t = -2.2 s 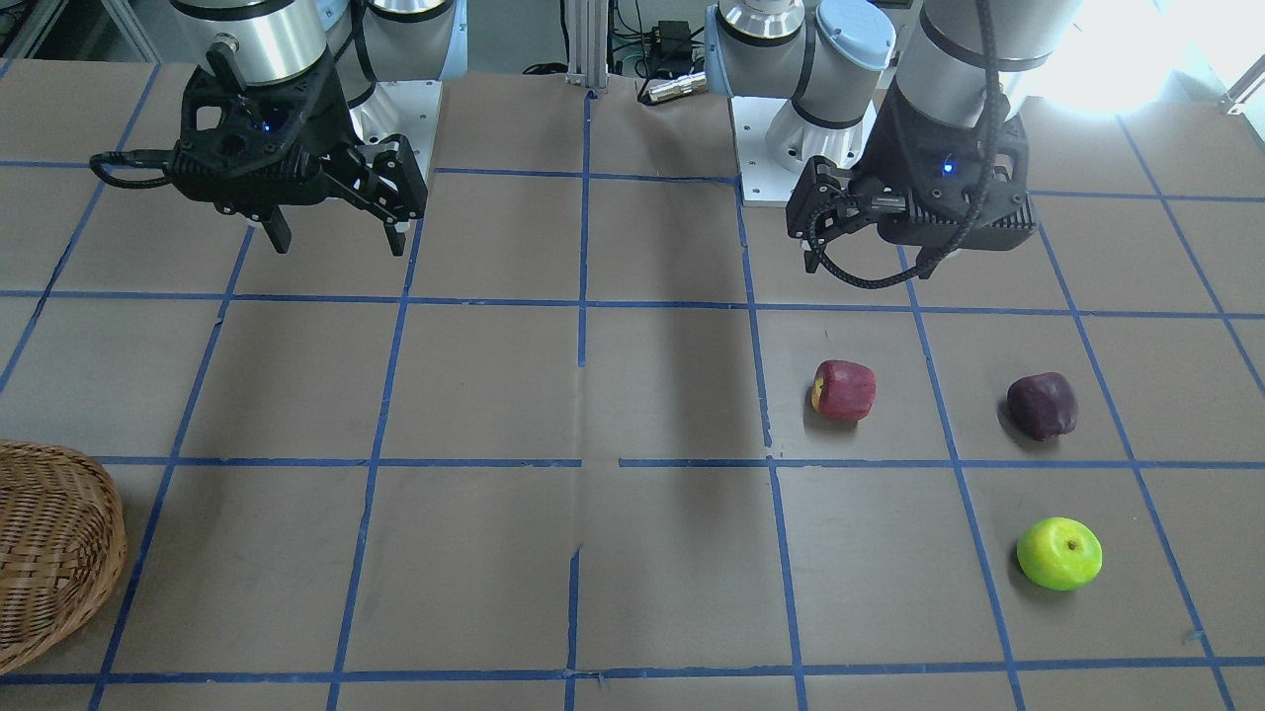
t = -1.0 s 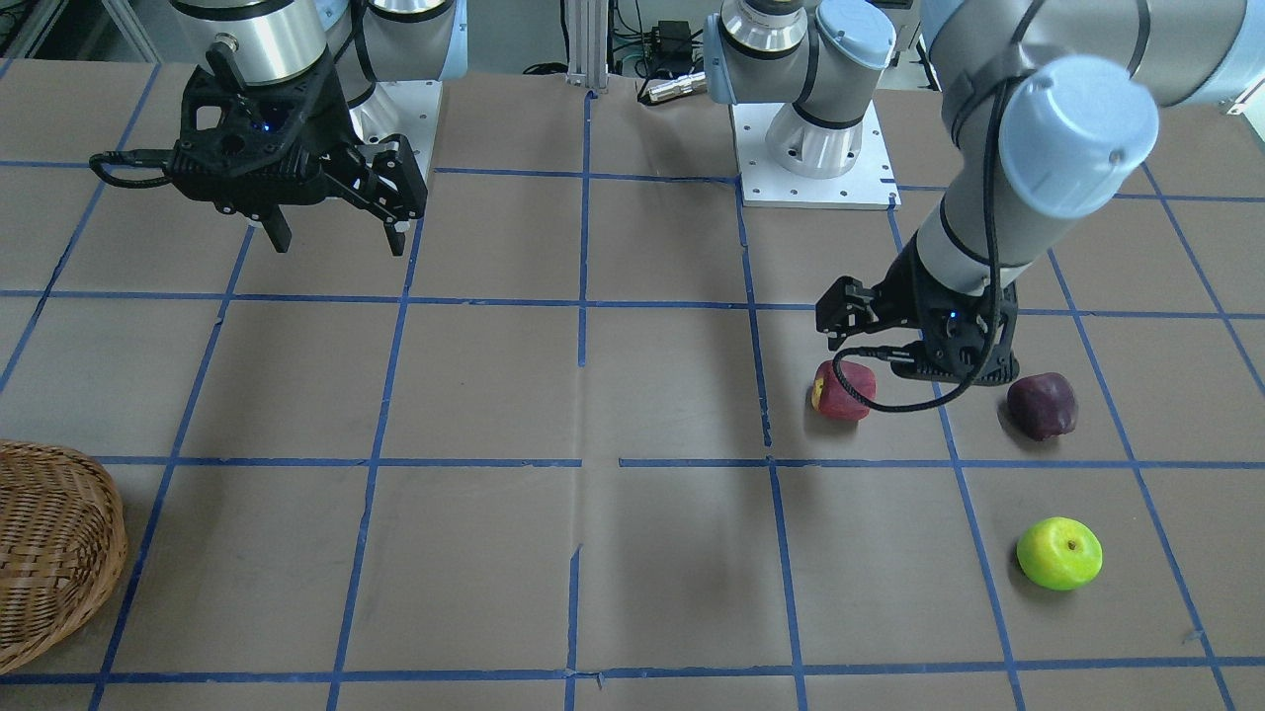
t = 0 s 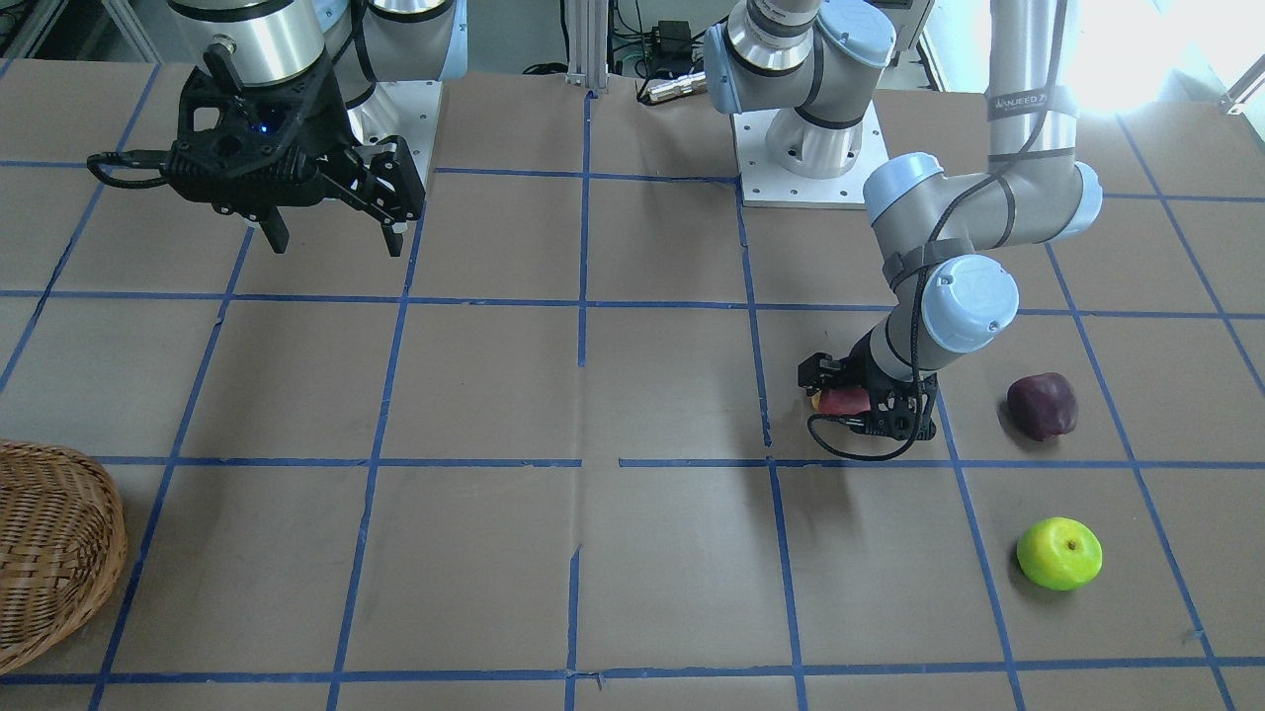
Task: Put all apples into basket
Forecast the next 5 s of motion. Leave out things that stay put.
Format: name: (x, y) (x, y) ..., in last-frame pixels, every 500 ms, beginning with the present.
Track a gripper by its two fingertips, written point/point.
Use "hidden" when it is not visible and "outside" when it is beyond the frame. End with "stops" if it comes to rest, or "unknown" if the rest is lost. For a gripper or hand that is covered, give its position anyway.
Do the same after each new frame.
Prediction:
red apple: (844, 391) (828, 398) (715, 403) (620, 409) (590, 416) (561, 423) (561, 423) (561, 423) (561, 423) (561, 423) (550, 429)
robot's left gripper: (875, 397)/(812, 390) (855, 398)/(808, 393) (749, 404)/(699, 401) (612, 409)/(562, 409) (609, 414)/(539, 415) (766, 424)/(686, 418) (1025, 437)/(946, 429) (1138, 414)/(1065, 399) (1098, 394)/(1035, 388) (1081, 399)/(1021, 399) (1075, 408)/(1016, 409)
robot's right gripper: (397, 251)/(293, 247) (397, 251)/(293, 247) (396, 251)/(292, 247) (398, 250)/(294, 246) (397, 251)/(293, 247) (397, 251)/(292, 247) (437, 265)/(338, 266) (568, 328)/(485, 341) (591, 396)/(516, 409) (591, 417)/(521, 428) (586, 413)/(520, 422)

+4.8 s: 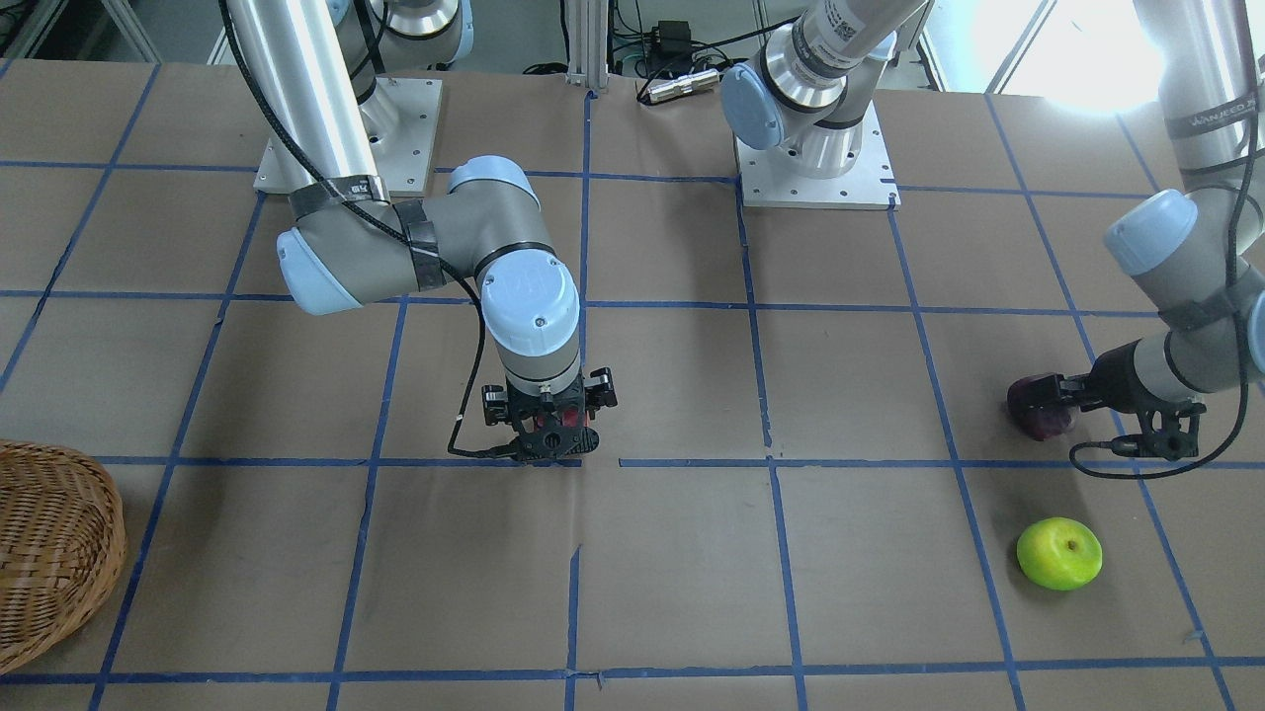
red apple: (561, 423) (534, 437) (413, 462) (124, 507) hidden hidden hidden hidden hidden hidden hidden
dark purple apple: (1042, 405) (1042, 405) (1018, 406) (950, 410) (768, 426) (611, 442) (588, 445) (566, 448) stops
robot's left gripper: (1078, 405)/(1019, 405) (1067, 406)/(1009, 406) (1065, 404)/(1015, 402) (1002, 407)/(946, 392) (770, 432)/(710, 419) (611, 433)/(550, 432) (614, 435)/(541, 439) (816, 466)/(737, 459) (1071, 497)/(987, 481) (1139, 525)/(1060, 506) (1099, 554)/(1027, 532)
robot's right gripper: (587, 412)/(519, 422) (576, 420)/(527, 427) (468, 462)/(410, 462) (162, 489)/(97, 491) outside outside outside (131, 467)/(37, 478) (414, 462)/(325, 465) (562, 442)/(486, 451) (590, 431)/(520, 442)

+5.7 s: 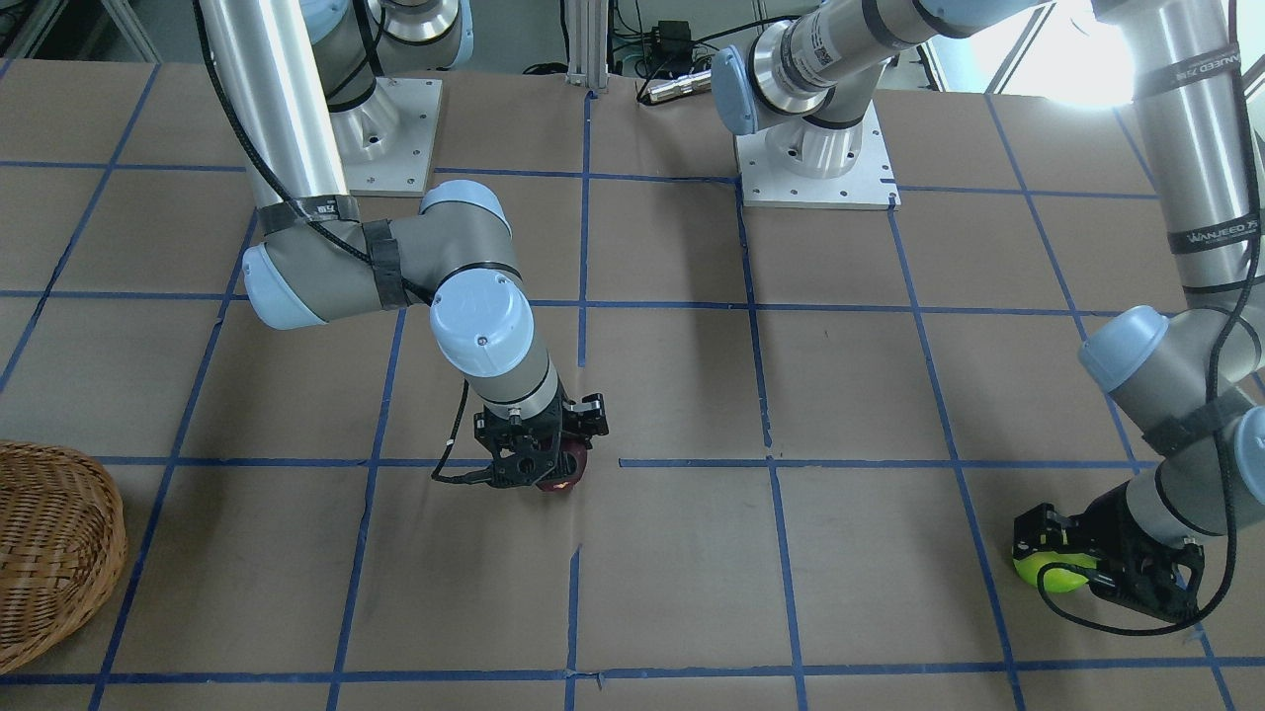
dark purple apple: (559, 458) hidden hidden hidden hidden hidden hidden (20, 553) stops
green apple: (1056, 559) (915, 516) (775, 472) (654, 437) (586, 422) (576, 420) (572, 419) (569, 419) stops
robot's left gripper: (1089, 575)/(1017, 551) (1079, 561)/(1010, 538) (871, 507)/(799, 491) (680, 431)/(612, 438) (622, 418)/(560, 432) (610, 418)/(541, 435) (720, 437)/(643, 439) (877, 398)/(791, 390) (916, 336)/(822, 326) (910, 327)/(817, 317) (910, 323)/(816, 313)
robot's right gripper: (584, 441)/(528, 449) (489, 469)/(426, 471) (192, 491)/(123, 493) outside outside (106, 446)/(15, 478) (351, 433)/(266, 450) (538, 431)/(462, 433) (610, 410)/(539, 409) (592, 430)/(522, 426) (582, 434)/(513, 429)

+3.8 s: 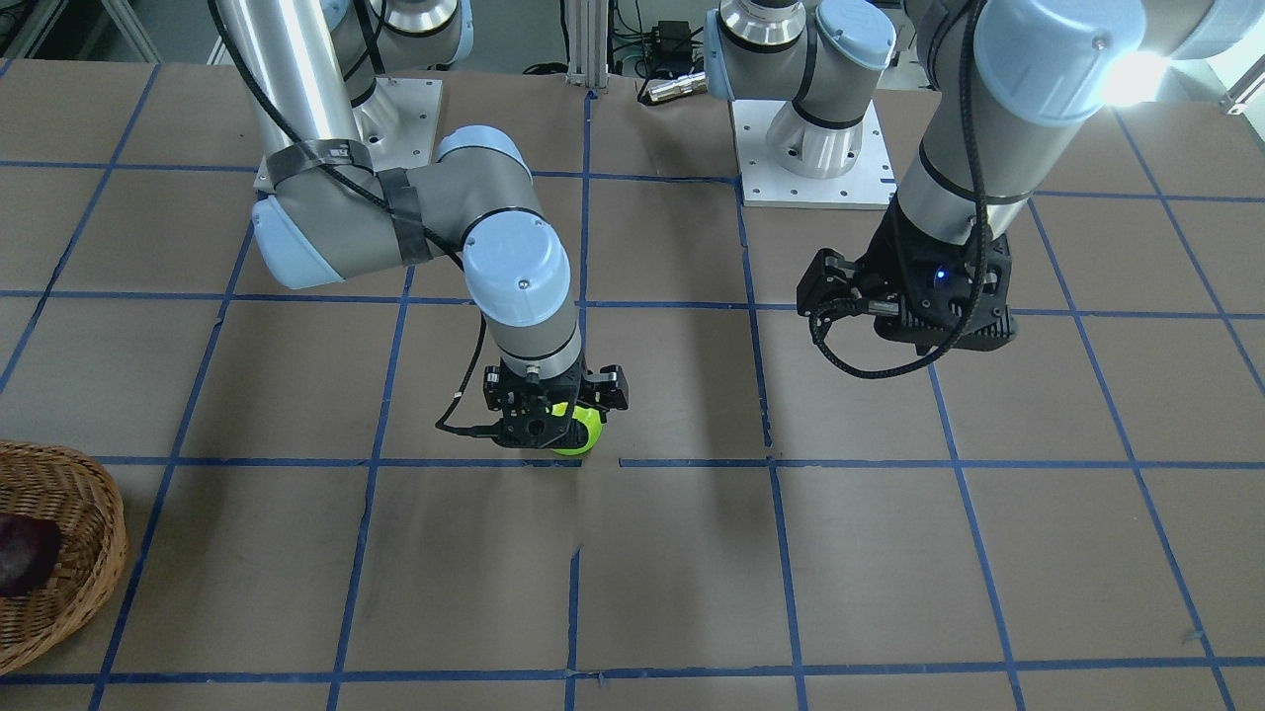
green apple: (569, 419) (567, 420) (564, 422) (555, 426) (526, 434) (400, 458) (273, 481) hidden hidden hidden hidden
robot's left gripper: (913, 349)/(819, 339) (913, 325)/(819, 315) (910, 326)/(816, 316) (907, 309)/(814, 298) (911, 310)/(816, 299) (912, 312)/(817, 301) (902, 310)/(807, 300) stops
robot's right gripper: (595, 416)/(523, 416) (602, 422)/(532, 419) (584, 433)/(515, 428) (577, 437)/(509, 433) (574, 438)/(507, 434) (554, 437)/(489, 433) (397, 477)/(318, 474) (90, 490)/(1, 502) outside outside outside

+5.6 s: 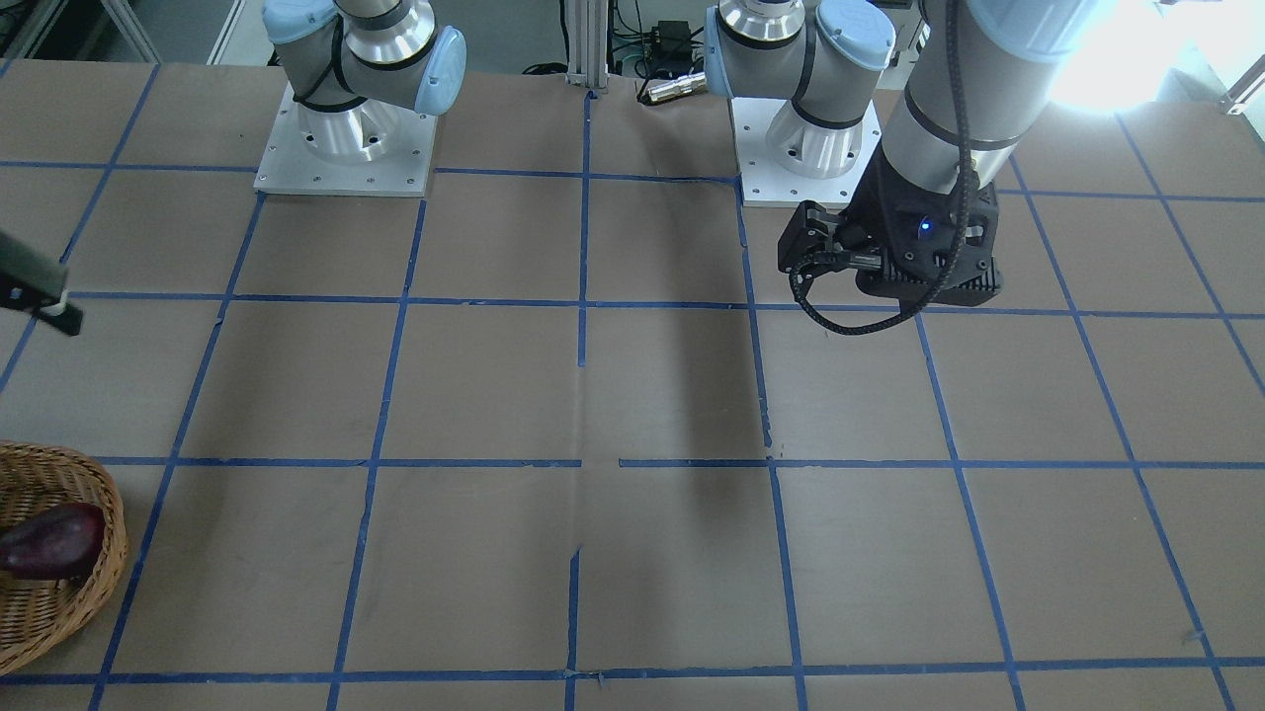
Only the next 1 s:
robot's right gripper: (71, 330)/outside (313, 232)/(203, 237) (392, 228)/(280, 228)

